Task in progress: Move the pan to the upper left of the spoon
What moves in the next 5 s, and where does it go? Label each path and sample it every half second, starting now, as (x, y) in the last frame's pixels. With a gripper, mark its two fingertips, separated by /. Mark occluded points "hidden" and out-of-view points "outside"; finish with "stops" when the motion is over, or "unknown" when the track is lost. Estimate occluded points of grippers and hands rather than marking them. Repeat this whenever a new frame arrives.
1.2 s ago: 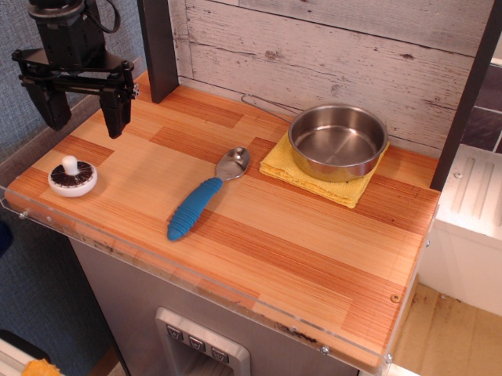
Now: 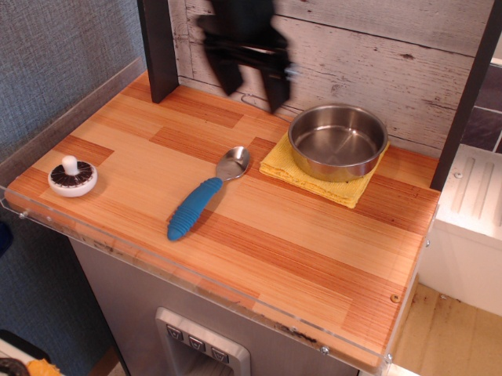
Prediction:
small steel pan: (336, 141) (336, 141) (336, 141) (336, 141) (336, 141) (341, 142) (349, 114) (248, 97) (180, 96) (179, 110) (186, 120)
black robot gripper: (231, 92)/(275, 110) (289, 117)/(336, 139) (348, 143)/(397, 168) (354, 153)/(394, 174) (362, 161)/(387, 177) (370, 165)/(385, 175) (385, 124)/(398, 131) (286, 106)/(299, 111) (218, 103)/(231, 108) (215, 117)/(227, 122) (217, 126)/(235, 132)

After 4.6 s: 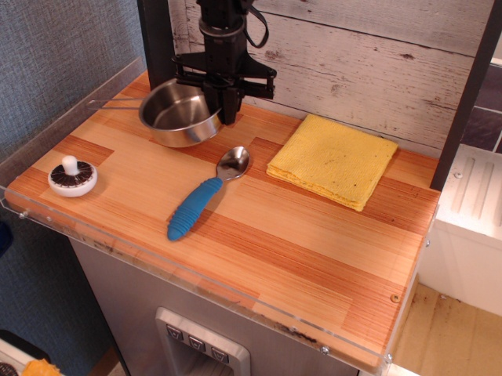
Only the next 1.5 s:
small steel pan: (181, 111) (187, 122) stops
black robot gripper: (217, 119)/(229, 124) (217, 128)/(237, 134) (211, 114)/(250, 122) (198, 110)/(245, 122)

